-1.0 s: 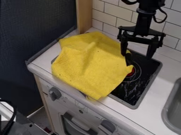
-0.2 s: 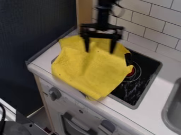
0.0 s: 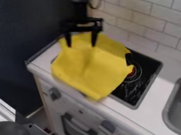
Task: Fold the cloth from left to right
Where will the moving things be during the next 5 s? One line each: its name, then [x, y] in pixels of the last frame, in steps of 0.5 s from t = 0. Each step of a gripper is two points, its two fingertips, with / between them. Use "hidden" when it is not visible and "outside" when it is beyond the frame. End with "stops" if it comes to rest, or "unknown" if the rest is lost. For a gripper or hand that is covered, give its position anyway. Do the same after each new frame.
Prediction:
yellow cloth: [91, 64] [91, 64] [91, 64] [91, 64] [92, 64] [102, 63] [117, 66] [122, 70] stops
black robot gripper: [69, 47]/[93, 47] [56, 56]/[78, 53] [51, 66]/[72, 62] [55, 68]/[71, 67] [61, 61]/[68, 61] [100, 51]/[105, 51] [138, 64]/[143, 65] [141, 71]/[149, 75] [130, 70]/[143, 80] [119, 55]/[138, 60] [109, 39]/[133, 40]

